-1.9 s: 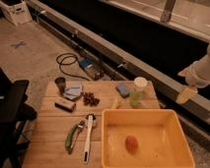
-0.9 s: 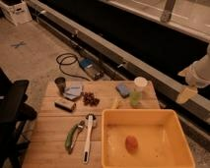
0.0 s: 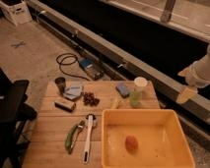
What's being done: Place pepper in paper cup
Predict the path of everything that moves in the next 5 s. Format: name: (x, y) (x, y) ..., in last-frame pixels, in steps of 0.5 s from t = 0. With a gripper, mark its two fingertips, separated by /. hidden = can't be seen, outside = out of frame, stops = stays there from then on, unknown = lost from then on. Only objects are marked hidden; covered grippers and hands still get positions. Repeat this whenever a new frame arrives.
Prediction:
robot's right gripper: (179, 102)/(179, 77) (171, 101)/(171, 76) (148, 102)/(144, 76) (126, 111)/(115, 86) (126, 111)/(115, 86) (119, 109)/(107, 85) (99, 111)/(84, 90) (89, 117)/(71, 98) (90, 116)/(71, 98) (84, 121)/(66, 105) (74, 128)/(56, 113)

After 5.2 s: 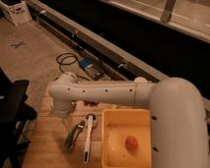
green pepper: (70, 137) (70, 137) (70, 137) (70, 137) (70, 137) (70, 137) (70, 137) (68, 135) (67, 129) (68, 121) (74, 114)
robot's right gripper: (69, 131)/(50, 117) (69, 131)/(50, 117) (70, 137)/(51, 122) (70, 141)/(51, 127) (71, 141)/(52, 129) (71, 140)/(52, 128) (72, 141)/(54, 129) (67, 140)/(58, 134) (63, 137)/(62, 136) (62, 128)/(61, 127) (75, 114)/(74, 113)

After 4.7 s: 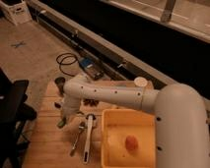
green pepper: (68, 118) (78, 112) (88, 106) (98, 100) (110, 89) (122, 77) (128, 72) (129, 70) (130, 69) (132, 67) (133, 67)
robot's right gripper: (64, 122)/(63, 121) (83, 109)/(82, 108) (94, 103)/(94, 101) (94, 103)/(94, 101) (104, 93)/(103, 91) (121, 79)/(121, 78) (128, 74)/(128, 72) (129, 73)/(128, 72) (132, 69)/(132, 68) (136, 69)/(136, 67) (137, 69)/(138, 68)

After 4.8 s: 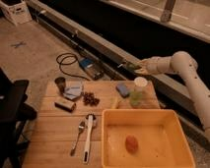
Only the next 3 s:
green pepper: (133, 67) (133, 68) (134, 69) (134, 69) (134, 70) (136, 73) (138, 77)
robot's right gripper: (137, 69)/(137, 67) (137, 70)/(137, 68) (136, 71)/(136, 70) (135, 71)/(135, 70) (135, 72)/(136, 70) (132, 78)/(137, 65) (132, 82)/(139, 65)

